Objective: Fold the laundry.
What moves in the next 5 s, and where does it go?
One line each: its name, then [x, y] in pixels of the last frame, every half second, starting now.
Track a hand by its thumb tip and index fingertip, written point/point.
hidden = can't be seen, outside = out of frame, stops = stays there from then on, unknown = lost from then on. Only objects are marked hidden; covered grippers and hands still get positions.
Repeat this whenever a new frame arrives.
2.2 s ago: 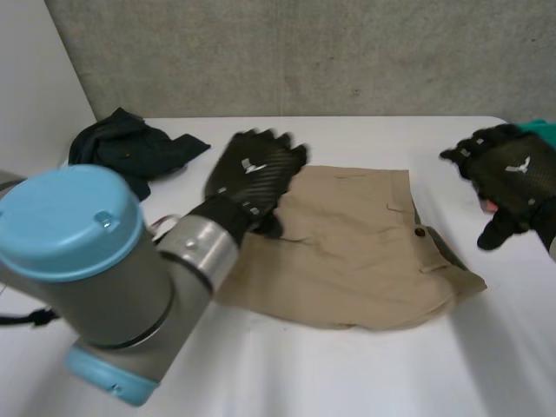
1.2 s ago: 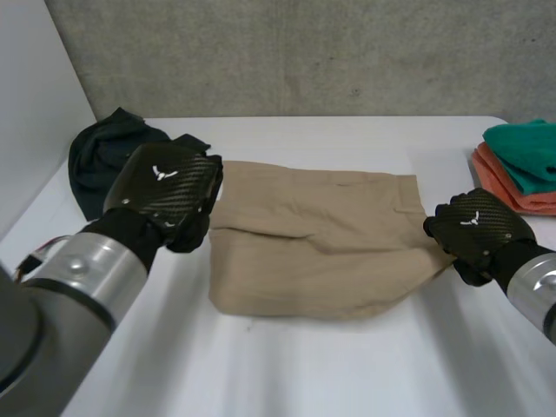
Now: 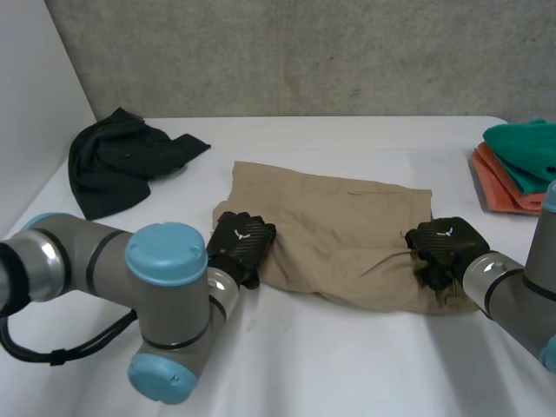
khaki shorts: [339, 240] [341, 240] [334, 313] [336, 290] [337, 268] [339, 246] [360, 253] [348, 257] [337, 270] [333, 275] [328, 271]
left robot hand: [255, 281]/[271, 235] [235, 262]/[251, 222] [217, 412]/[230, 381] [226, 349]/[241, 300] [234, 286]/[252, 219] [242, 223]/[263, 138] [226, 215]/[245, 123] [240, 240]/[255, 151] [276, 283]/[287, 205] [301, 238]/[327, 150] [342, 227]/[406, 124]
right robot hand: [423, 275]/[409, 242] [432, 278]/[409, 243] [460, 372]/[431, 347] [455, 349]/[428, 314] [449, 327]/[425, 280] [444, 304]/[422, 247] [422, 245]/[398, 203] [358, 266]/[330, 224] [375, 286]/[347, 228] [387, 305]/[349, 229] [366, 318]/[327, 242]

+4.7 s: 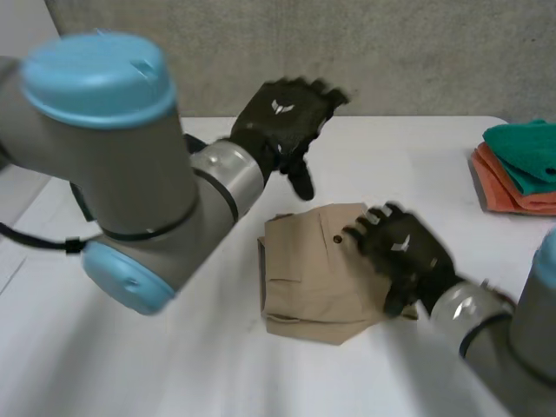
khaki shorts: [333, 275] [327, 265] [387, 185] [504, 127] [526, 127] [524, 132] stops
black shorts: [129, 162] [129, 162] [129, 162] [129, 162] [129, 162] [129, 162] [129, 162] [130, 158] [199, 185] [308, 254] [321, 273]
left robot hand: [308, 196]/[346, 98] [355, 236]/[429, 135] [351, 206]/[430, 99] [351, 193]/[426, 78] [365, 210]/[446, 92] [331, 149]/[381, 40] [180, 127]/[199, 63] [103, 143]/[116, 110] [160, 125]/[171, 96] [217, 130]/[232, 76] [208, 180]/[228, 101]
right robot hand: [390, 313]/[346, 229] [357, 308]/[325, 241] [410, 184]/[396, 143] outside outside outside [386, 278]/[341, 200] [391, 285]/[346, 207] [411, 279]/[372, 198] [442, 264]/[413, 179] [450, 254]/[425, 175]

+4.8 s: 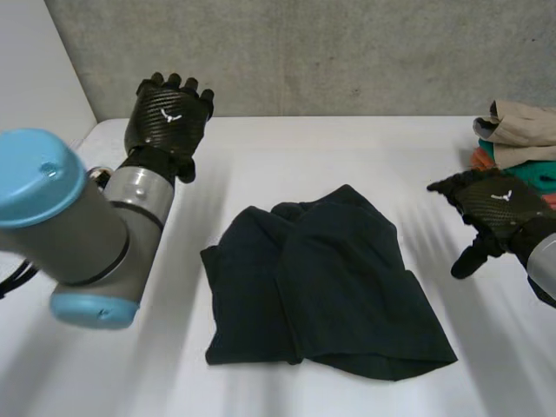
black shorts: [321, 287] [321, 253] [320, 220] [306, 230] [290, 252] [283, 261] [287, 248] [281, 247] [280, 129] [275, 198] [277, 211]
left robot hand: [189, 178]/[209, 93] [236, 184]/[257, 112] [284, 190]/[305, 131] [262, 223]/[283, 161] [223, 262]/[243, 194] [217, 304]/[244, 252] [207, 265]/[222, 217] [187, 187]/[202, 156] outside [186, 179]/[201, 142] [191, 144]/[205, 110]
right robot hand: [456, 274]/[429, 188] [441, 224]/[420, 156] [426, 175]/[410, 124] [418, 206]/[400, 147] [411, 258]/[391, 184] [380, 290]/[362, 224] [391, 198]/[377, 167] [401, 181]/[375, 148] outside [377, 188]/[366, 154] [376, 164]/[366, 132]

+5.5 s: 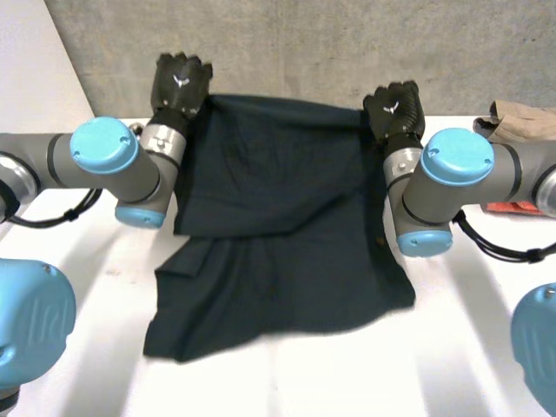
black shorts: [280, 224] [269, 236] [269, 236] [269, 226] [272, 210] [295, 254] [298, 171] [291, 92] [294, 219] [311, 269] [304, 234]
left robot hand: [196, 109]/[208, 78] [192, 124]/[204, 36] [174, 336]/[195, 264] [181, 313]/[197, 265] [173, 277]/[192, 235] [157, 313]/[186, 262] [187, 130]/[202, 93] [179, 109]/[191, 73] [194, 276]/[214, 237] [217, 243]/[233, 207] [254, 172]/[269, 130]
right robot hand: [375, 139]/[366, 109] [395, 137]/[371, 55] [397, 279]/[364, 225] [382, 273]/[355, 233] [381, 251]/[360, 220] [428, 279]/[404, 248] [420, 140]/[406, 113] [412, 96]/[402, 63] [402, 247]/[383, 219] [420, 259]/[402, 230] [388, 185]/[374, 139]

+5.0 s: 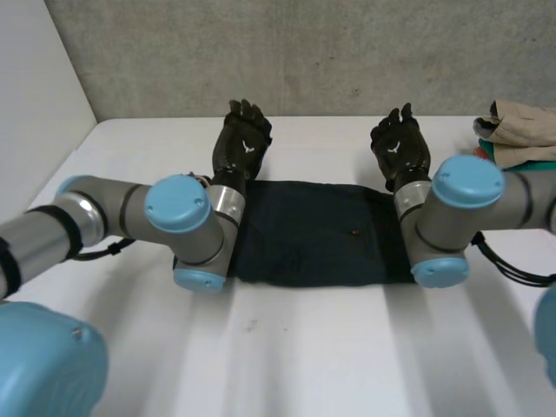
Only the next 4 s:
black shorts: [304, 234] [304, 234] [355, 247] [352, 254] [336, 258] [326, 261] [320, 256] [365, 219] [486, 142]
left robot hand: [254, 172]/[269, 130] [243, 202]/[268, 119] [243, 209]/[264, 115] [254, 230]/[272, 152] [268, 255]/[283, 199] [309, 228]/[345, 148] [356, 244]/[436, 155] [353, 230]/[430, 139] [345, 197]/[416, 84]
right robot hand: [388, 185]/[374, 139] [408, 290]/[387, 228] [416, 238]/[393, 202] [409, 242]/[384, 199] [400, 260]/[371, 202] [386, 290]/[356, 214] [357, 308]/[325, 244] [352, 278]/[325, 228] outside

